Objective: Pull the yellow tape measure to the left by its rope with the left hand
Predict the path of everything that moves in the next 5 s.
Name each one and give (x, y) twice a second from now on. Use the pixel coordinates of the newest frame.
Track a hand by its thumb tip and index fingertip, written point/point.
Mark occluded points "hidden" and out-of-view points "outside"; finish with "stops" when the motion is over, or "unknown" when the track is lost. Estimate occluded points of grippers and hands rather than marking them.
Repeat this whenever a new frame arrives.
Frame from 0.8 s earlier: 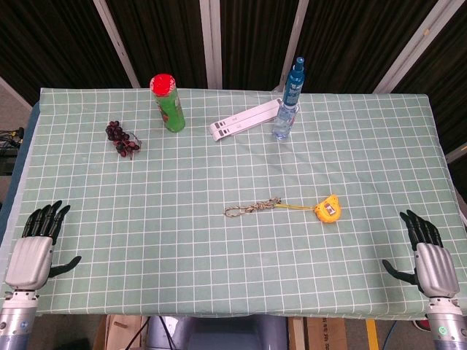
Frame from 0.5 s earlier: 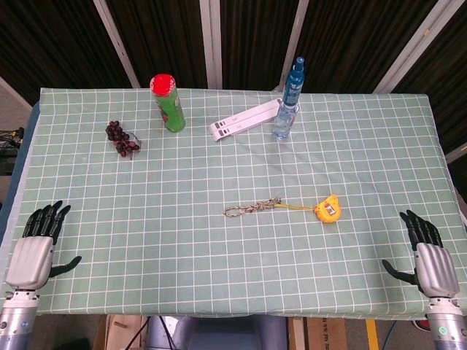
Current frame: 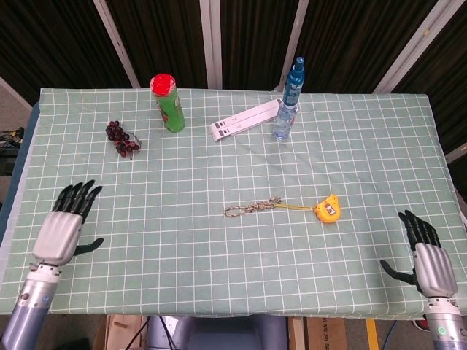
yellow tape measure: (328, 210) (328, 210) (328, 210) (328, 210) (328, 210) (328, 210) (328, 210) (328, 210) (304, 209) (272, 208) (211, 207)
braided rope: (253, 208) (253, 208) (253, 208) (253, 208) (253, 208) (253, 208) (253, 208) (254, 210) (230, 203) (198, 197) (134, 193)
left hand: (103, 239)/(101, 187) (169, 206)/(177, 175) (210, 208)/(218, 190) (227, 215)/(232, 205) (232, 218)/(236, 210) (233, 218)/(237, 212) (234, 217)/(237, 213) (231, 214)/(233, 211) (206, 205)/(208, 201) (172, 196)/(174, 192) (107, 192)/(108, 188)

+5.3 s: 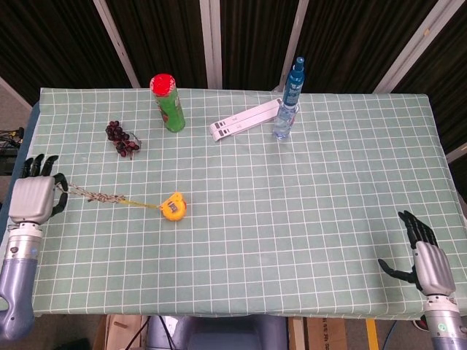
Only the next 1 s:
yellow tape measure: (174, 207) (161, 208) (161, 208)
braided rope: (95, 195) (90, 209) (90, 209)
left hand: (65, 194)/(66, 190) (58, 211)/(55, 183) (73, 249)/(63, 197)

